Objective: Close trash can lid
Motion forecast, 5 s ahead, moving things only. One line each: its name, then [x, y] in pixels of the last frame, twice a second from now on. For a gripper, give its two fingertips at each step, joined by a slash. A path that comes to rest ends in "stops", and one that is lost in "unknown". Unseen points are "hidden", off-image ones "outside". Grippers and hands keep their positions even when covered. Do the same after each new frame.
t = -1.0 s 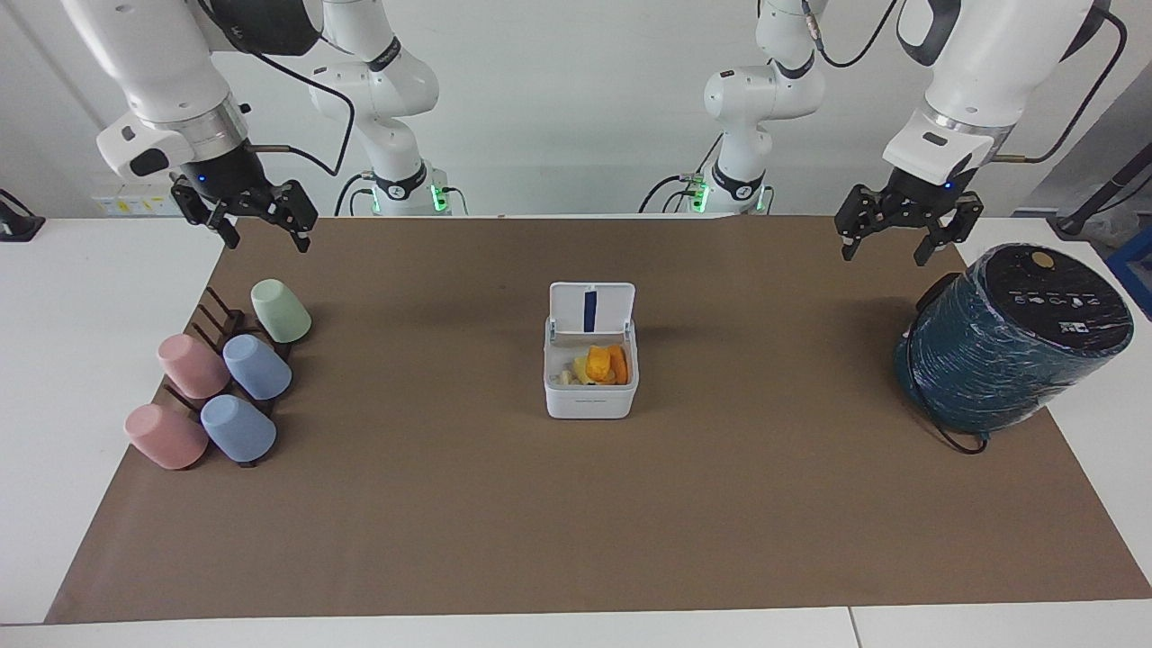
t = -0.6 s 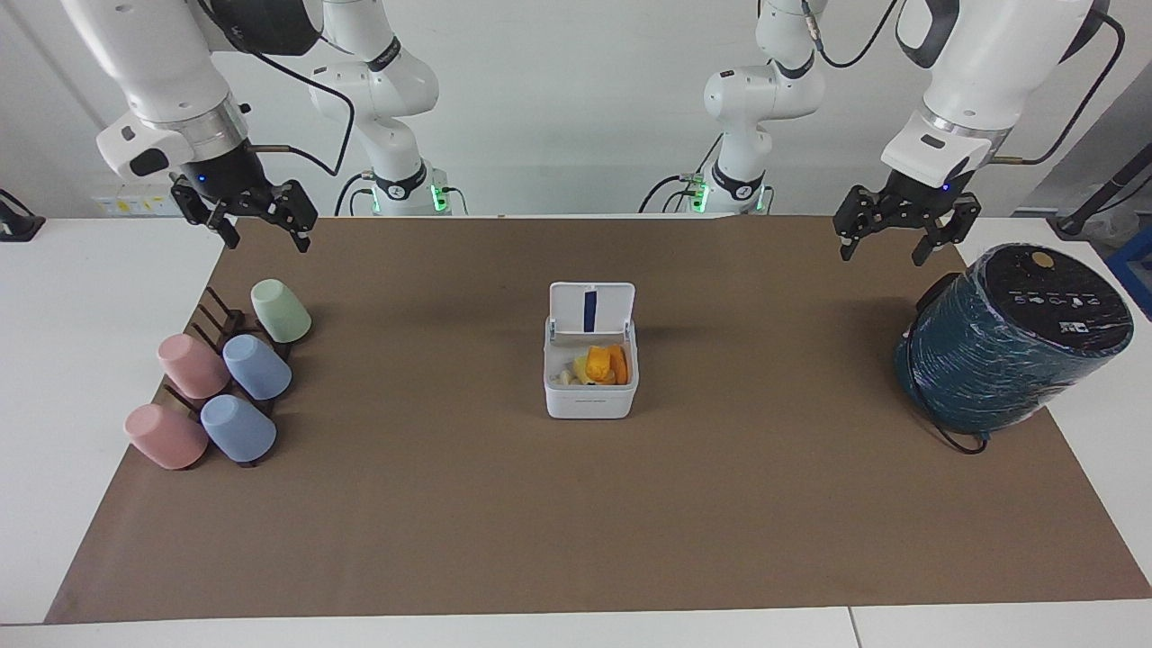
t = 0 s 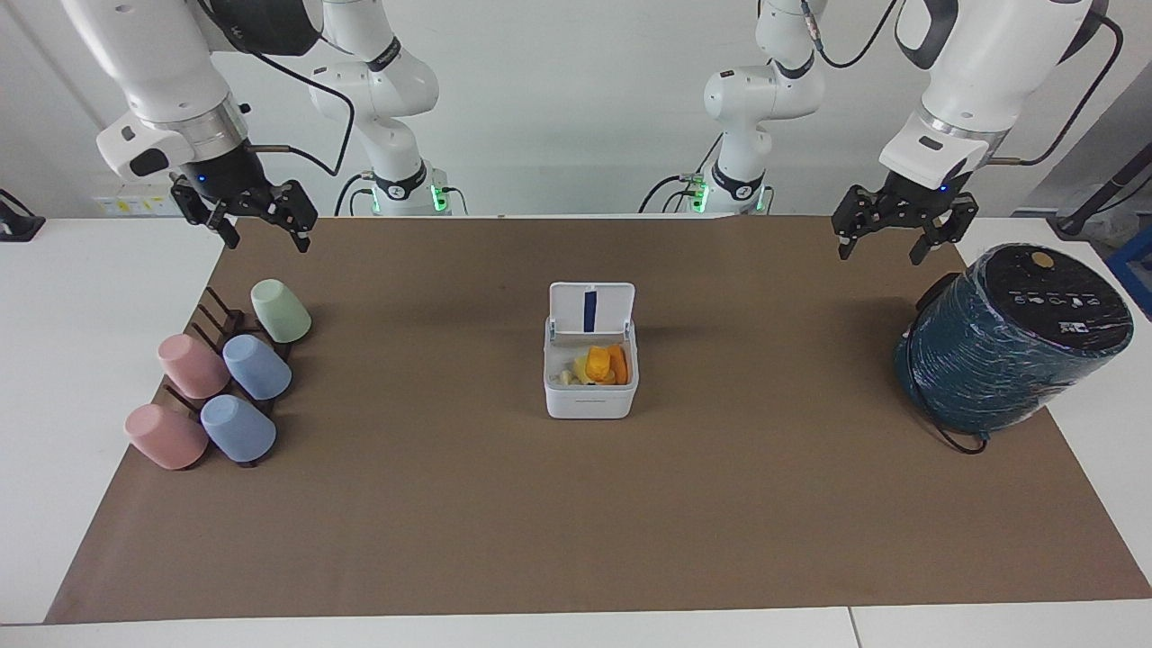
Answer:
white trash can lid: [590, 310] [590, 310] [590, 310] [590, 310] [590, 310] [590, 310] [590, 310] [590, 311] [590, 316] [590, 324] [590, 335]
robot's left gripper: [852, 253]/[920, 256] [846, 252]/[913, 256] [846, 252]/[912, 256] [840, 251]/[906, 255] [767, 245]/[819, 245] [688, 233]/[698, 233] [640, 236]/[641, 236] [604, 272]/[605, 272] [598, 299]/[598, 299] [597, 327]/[598, 327] [608, 346]/[608, 346]

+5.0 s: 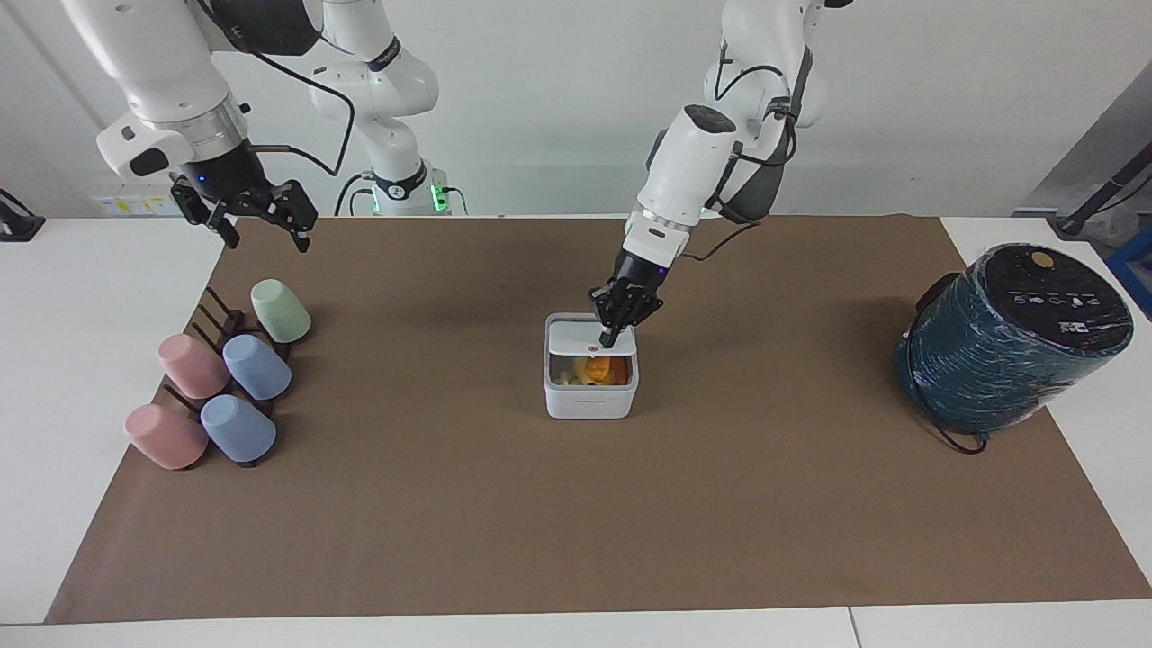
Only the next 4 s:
robot's left gripper: [608, 346]/[608, 346] [603, 367]/[603, 367] [602, 372]/[602, 372] [600, 375]/[600, 375] [598, 371]/[598, 371] [617, 330]/[618, 330] [744, 261]/[744, 261] [847, 256]/[849, 256] [834, 256]/[885, 258]

